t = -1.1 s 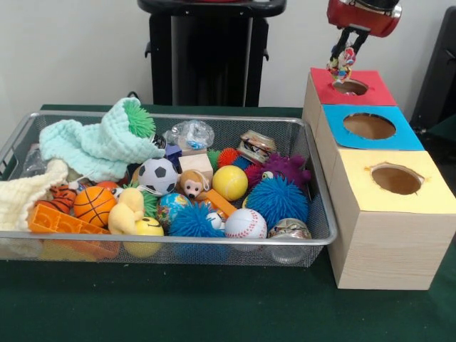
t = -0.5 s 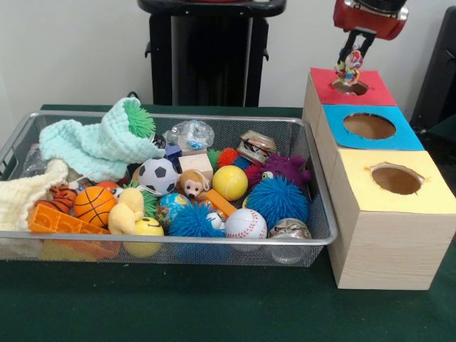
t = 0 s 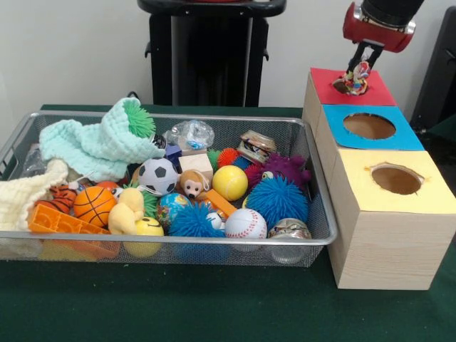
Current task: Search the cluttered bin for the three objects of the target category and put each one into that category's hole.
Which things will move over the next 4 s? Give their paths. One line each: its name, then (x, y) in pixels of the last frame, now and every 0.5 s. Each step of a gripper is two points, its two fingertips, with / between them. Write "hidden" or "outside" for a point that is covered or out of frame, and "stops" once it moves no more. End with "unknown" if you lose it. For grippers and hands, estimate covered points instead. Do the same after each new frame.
crumpled multicolored wrapper: (356, 78) (361, 76) (368, 68) (372, 58) (350, 68) (289, 92) (241, 103) (225, 119) (222, 150)
gripper: (352, 75)/(352, 75) (356, 73)/(355, 73) (364, 64)/(363, 64) (369, 50)/(369, 50) (345, 68)/(345, 68) (275, 93)/(274, 93) (224, 104)/(224, 104) (241, 113)/(217, 107) (248, 115)/(224, 111)

